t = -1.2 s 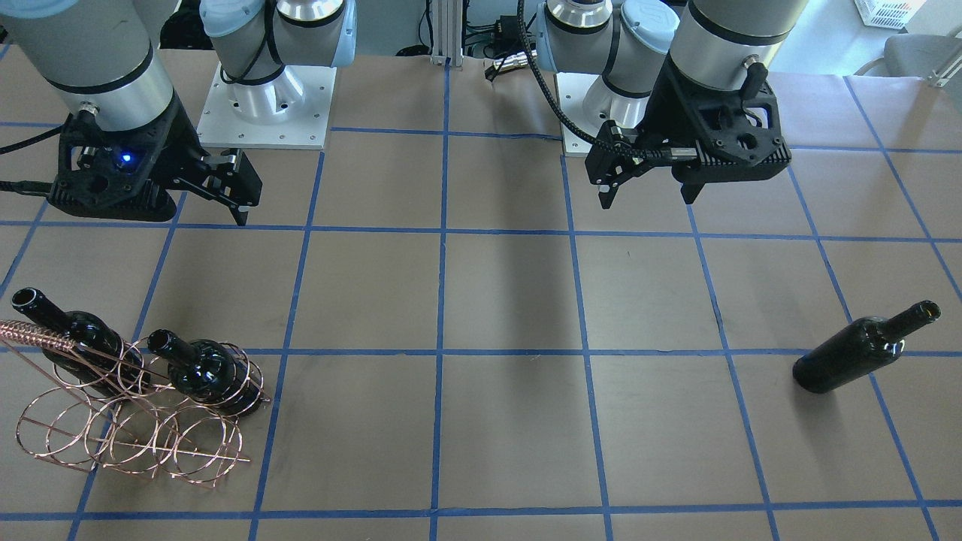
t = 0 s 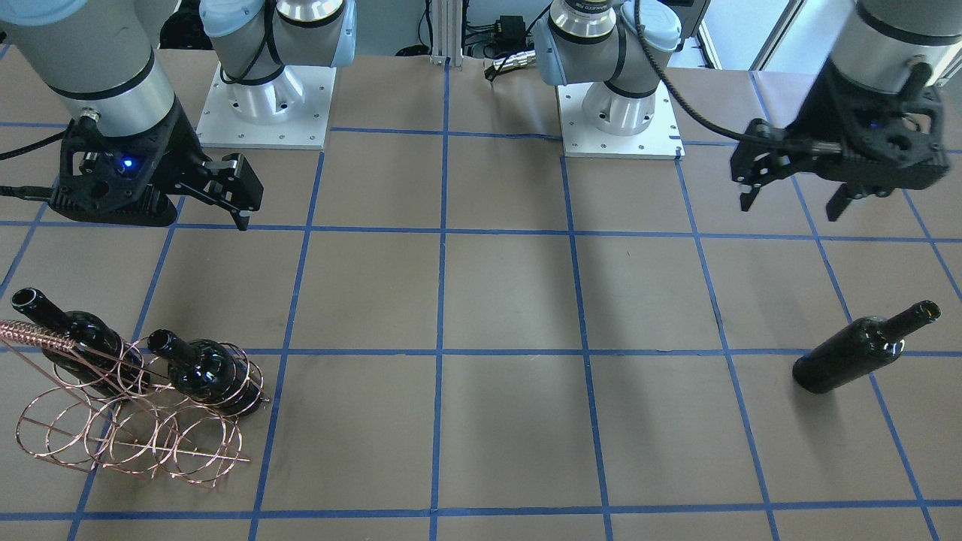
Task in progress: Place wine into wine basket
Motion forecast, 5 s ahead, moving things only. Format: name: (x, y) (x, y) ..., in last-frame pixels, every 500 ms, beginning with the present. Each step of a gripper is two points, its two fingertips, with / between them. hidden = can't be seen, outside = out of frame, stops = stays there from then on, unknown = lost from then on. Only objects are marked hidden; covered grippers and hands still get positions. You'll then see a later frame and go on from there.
dark wine bottle: (860, 350) (860, 350) (860, 350) (860, 350) (860, 350) (860, 350) (859, 350) (857, 348) (817, 329) (744, 295) (671, 261)
robot's left gripper: (828, 215)/(749, 206) (957, 238)/(889, 224) outside/(904, 267) (958, 317)/(893, 299) (938, 327)/(880, 310) (934, 332)/(879, 317) (923, 331)/(881, 319) (913, 330)/(887, 323) (919, 316)/(896, 312) (878, 274)/(853, 273) (738, 234)/(714, 237)
robot's right gripper: (240, 222)/(158, 216) (239, 228)/(157, 222) (239, 227)/(156, 222) (239, 226)/(156, 221) (252, 216)/(170, 213) (264, 210)/(182, 212) stops

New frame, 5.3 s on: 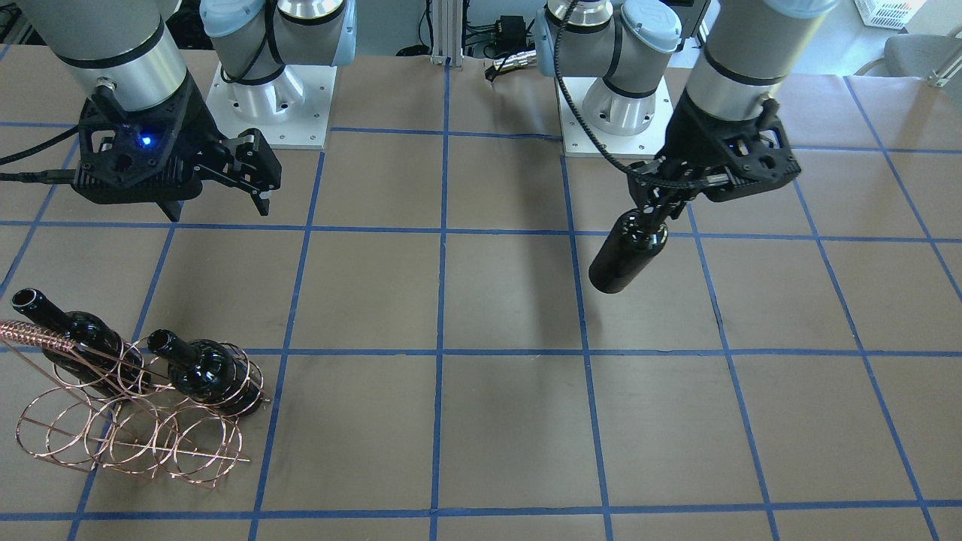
dark wine bottle: (633, 243) (592, 236) (551, 228) (530, 222) (528, 217) stops
robot's left gripper: (669, 215)/(648, 220) (571, 189)/(552, 198) (548, 194)/(531, 204) (551, 193)/(536, 204) (546, 191)/(531, 202) (545, 190)/(530, 201) (546, 187)/(530, 200) (549, 184)/(527, 201) (562, 184)/(532, 204) (677, 182)/(627, 196) (852, 170)/(788, 171)

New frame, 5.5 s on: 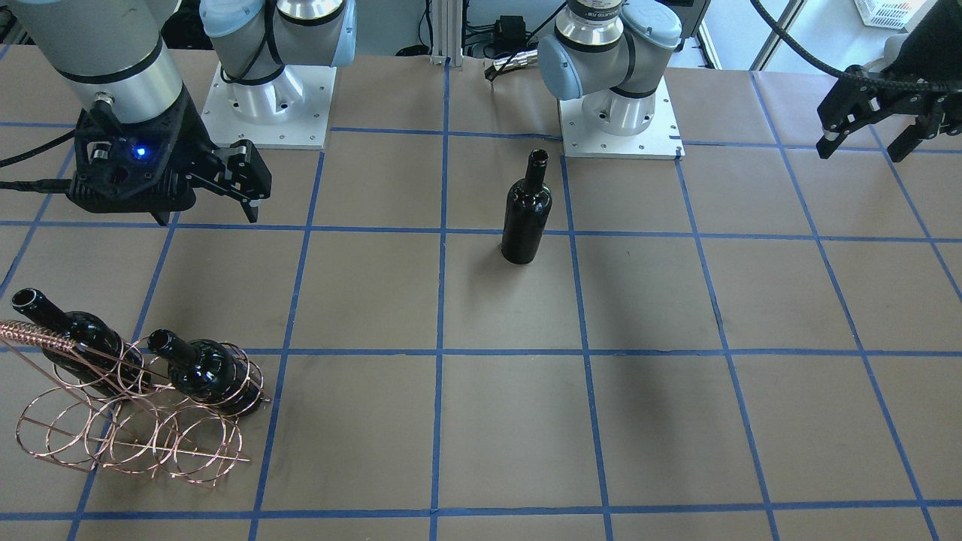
robot's right gripper: (249, 215)/(167, 216) (302, 208)/(222, 210) (420, 180)/(346, 186) (506, 160)/(435, 164) (567, 174)/(501, 172) (580, 186)/(518, 182) (566, 192)/(507, 184) (563, 191)/(505, 181) (560, 192)/(511, 183) (557, 191)/(519, 184) (554, 188)/(527, 184)

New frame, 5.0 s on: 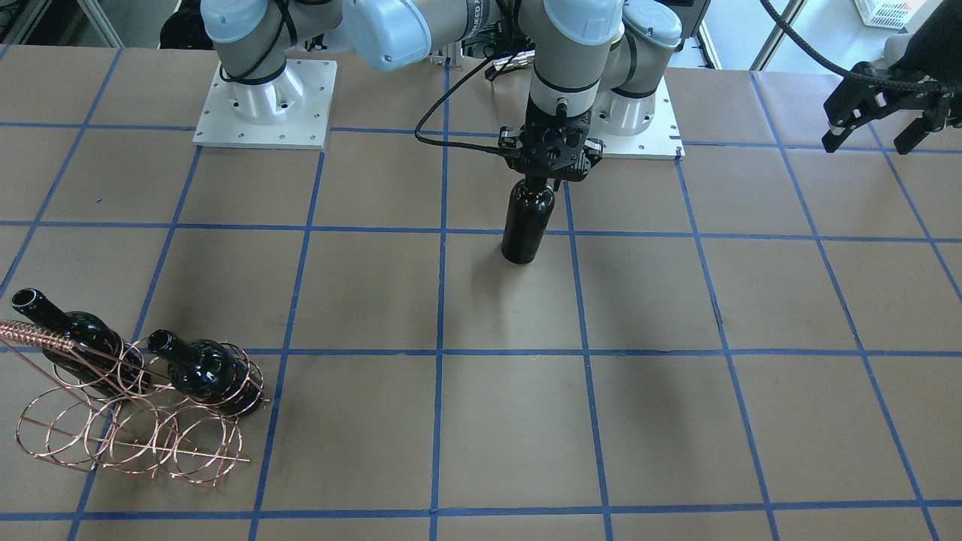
dark wine bottle: (529, 212) (528, 212) (528, 212) (537, 212) (493, 220) (424, 232) (351, 246) (259, 269) (168, 292) (90, 314) (99, 332)
robot's left gripper: (895, 149)/(828, 148) (895, 149)/(828, 147) (895, 149)/(828, 148) (894, 149)/(827, 147) (891, 148)/(825, 147) (889, 149)/(823, 147) (866, 151)/(797, 147) (738, 149)/(662, 149) (665, 168)/(586, 166) (692, 168)/(611, 164) (721, 168)/(641, 165)
robot's right gripper: (554, 188)/(526, 184) (557, 186)/(527, 181) (562, 185)/(519, 178) (553, 182)/(531, 179) (553, 185)/(532, 182) (500, 197)/(477, 195) (344, 207)/(317, 208) (170, 207)/(140, 211) (73, 215)/(39, 220) (58, 264)/(23, 270) (65, 286)/(31, 292)

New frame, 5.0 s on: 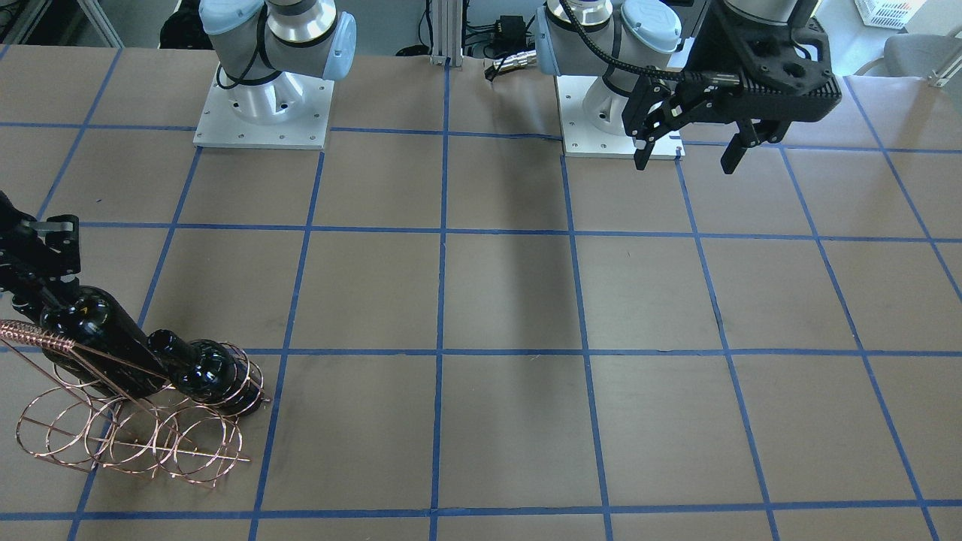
dark wine bottle: (99, 332) (105, 333) (109, 337) (114, 342) (121, 348) (127, 353) (132, 357) stops
robot's right gripper: (64, 286)/(30, 292) (75, 290)/(42, 297) (79, 299)/(47, 306) (87, 310)/(56, 318) (94, 322)/(64, 329) (104, 326)/(74, 333) (112, 329)/(83, 336) (121, 328)/(84, 337) (141, 294)/(56, 314) (151, 230)/(54, 236) (262, 208)/(173, 205)

